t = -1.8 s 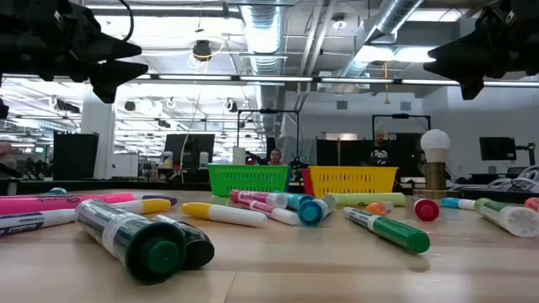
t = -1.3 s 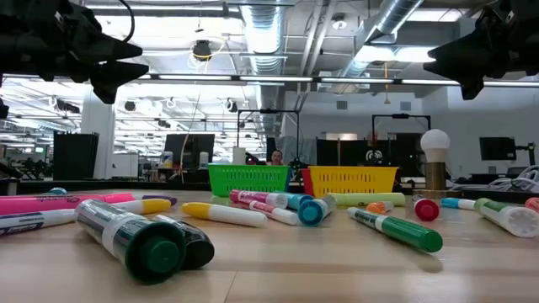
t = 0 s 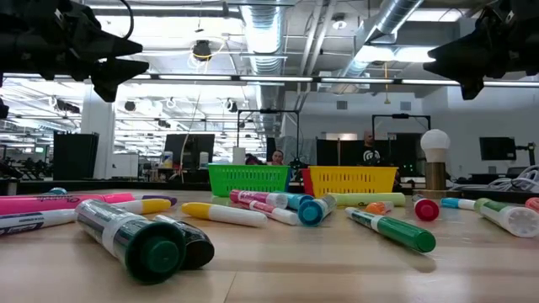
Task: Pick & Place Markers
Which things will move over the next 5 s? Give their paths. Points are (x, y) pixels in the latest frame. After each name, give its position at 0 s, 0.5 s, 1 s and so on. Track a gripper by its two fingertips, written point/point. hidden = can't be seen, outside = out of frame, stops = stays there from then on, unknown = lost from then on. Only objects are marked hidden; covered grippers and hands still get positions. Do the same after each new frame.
robot's right gripper: (427, 59)/(424, 67) (426, 57)/(424, 67) (432, 30)/(427, 41) (418, 50)/(416, 60) (437, 98)/(441, 105) (437, 128)/(459, 137) (447, 170)/(473, 169) (452, 197)/(478, 191) (458, 219)/(479, 209) (453, 218)/(465, 213) (456, 216)/(462, 214)

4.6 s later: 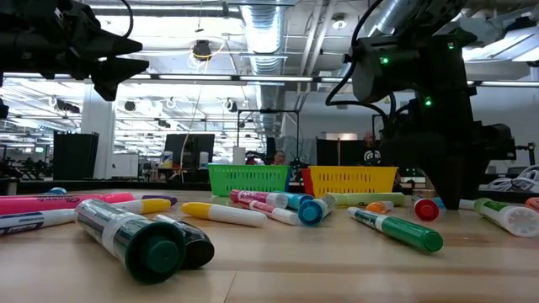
white marker with light blue cap: (461, 204) (460, 204) (440, 170) (419, 136) (360, 85) (340, 88) (334, 115) (332, 146) hidden hidden hidden
thick pink marker: hidden hidden hidden (536, 227) (511, 243) (476, 251) (472, 251) (490, 252) (520, 239) (523, 239) (518, 243)
robot's right gripper: (453, 218)/(465, 213) (456, 214)/(461, 212) (462, 187)/(465, 186) (410, 134)/(412, 135) (341, 71)/(343, 74) (337, 85)/(338, 86) (320, 113)/(322, 113) (327, 148)/(328, 148) (336, 169)/(337, 169) (340, 174)/(342, 173) (339, 174)/(341, 173)

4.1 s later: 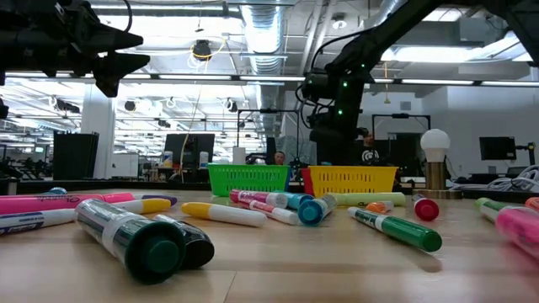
thick pink marker: (526, 236) (522, 240) (517, 244) (512, 248) (515, 246) (516, 246) (513, 247) (521, 241) (512, 247) (515, 245) (517, 245)
robot's left gripper: (151, 60)/(143, 43) (151, 60)/(143, 43) (151, 60)/(143, 43) (151, 60)/(143, 43) (151, 60)/(143, 43) (151, 60)/(143, 43) (151, 60)/(143, 43) (151, 60)/(143, 43) (152, 60)/(143, 43) (154, 68)/(146, 52) (156, 76)/(149, 61)
robot's right gripper: (335, 169)/(337, 169) (341, 174)/(342, 174) (339, 174)/(340, 173) (335, 174)/(339, 173) (328, 142)/(331, 141) (324, 73)/(326, 76) (376, 55)/(364, 60) (364, 92)/(350, 94) (374, 126)/(356, 127) (394, 181)/(374, 181) (387, 199)/(368, 197)

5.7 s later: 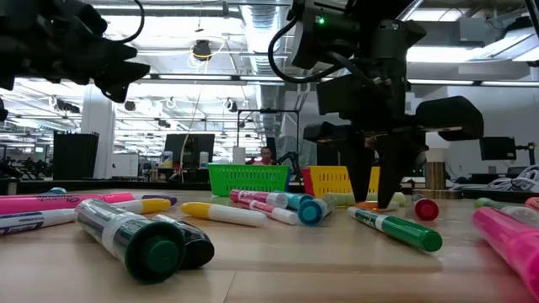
white marker with orange cap: (376, 206) (382, 206) (385, 207) (385, 203) (377, 115) (364, 25) (339, 4) (322, 10) (314, 73) (325, 116) (332, 145)
robot's left gripper: (150, 71)/(134, 56) (150, 81)/(135, 66) stops
robot's right gripper: (379, 207)/(365, 205) (393, 212)/(379, 211) (388, 217)/(380, 216) (385, 205)/(382, 204) (379, 113)/(375, 115) (369, 30)/(365, 33) outside outside (311, 86)/(310, 86) (325, 119)/(325, 119) (330, 149)/(330, 149)

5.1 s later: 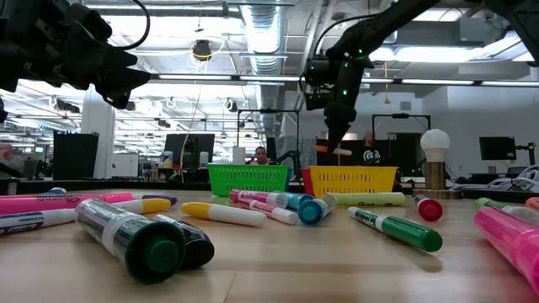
robot's left gripper: (151, 78)/(136, 63) (151, 78)/(136, 63) (151, 78)/(136, 63) (151, 78)/(136, 63) (151, 79)/(137, 64) (152, 78)/(136, 64) (152, 78)/(136, 64) (152, 78)/(136, 64) (152, 78)/(136, 64) (152, 77)/(136, 63) (140, 54)/(117, 35)
robot's right gripper: (329, 153)/(329, 153) (336, 179)/(336, 179) (335, 181)/(335, 181) (335, 181)/(335, 180) (323, 148)/(324, 148) (325, 104)/(324, 108) (350, 24)/(346, 34) (398, 48)/(389, 60) (452, 68)/(436, 80) (347, 11)/(338, 29) (295, 57)/(289, 76)

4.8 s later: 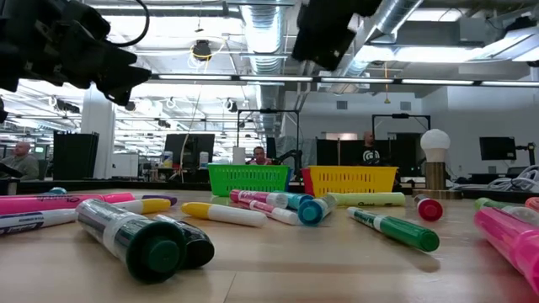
robot's left gripper: (151, 74)/(135, 60) (115, 23)/outside (117, 79)/(76, 47) (99, 133)/(57, 106) (144, 154)/(119, 145) (147, 162)/(123, 155) (151, 172)/(128, 164) (155, 169)/(133, 162) (152, 176)/(134, 171) (152, 211)/(134, 210) (154, 202)/(137, 200)
robot's right gripper: (306, 44)/(300, 64) (287, 61)/(284, 76) (319, 87)/(313, 98) (361, 88)/(350, 100) (328, 54)/(322, 65) (323, 52)/(317, 62) (333, 4)/(328, 15) outside outside outside outside

